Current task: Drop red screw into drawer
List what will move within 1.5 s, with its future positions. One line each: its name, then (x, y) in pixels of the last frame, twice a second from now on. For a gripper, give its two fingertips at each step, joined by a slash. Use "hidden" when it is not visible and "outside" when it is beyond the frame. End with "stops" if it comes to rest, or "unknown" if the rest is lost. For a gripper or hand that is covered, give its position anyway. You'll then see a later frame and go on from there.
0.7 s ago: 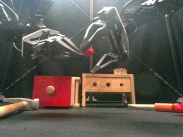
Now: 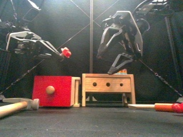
red screw: (65, 53) (61, 59) (57, 65) hidden
left gripper: (64, 55)/(63, 58) (59, 61)/(58, 64) (55, 67)/(53, 69) (56, 71)/(54, 73)
right gripper: (98, 58)/(109, 74) (100, 61)/(111, 75) (102, 63)/(113, 77) (102, 63)/(113, 77)

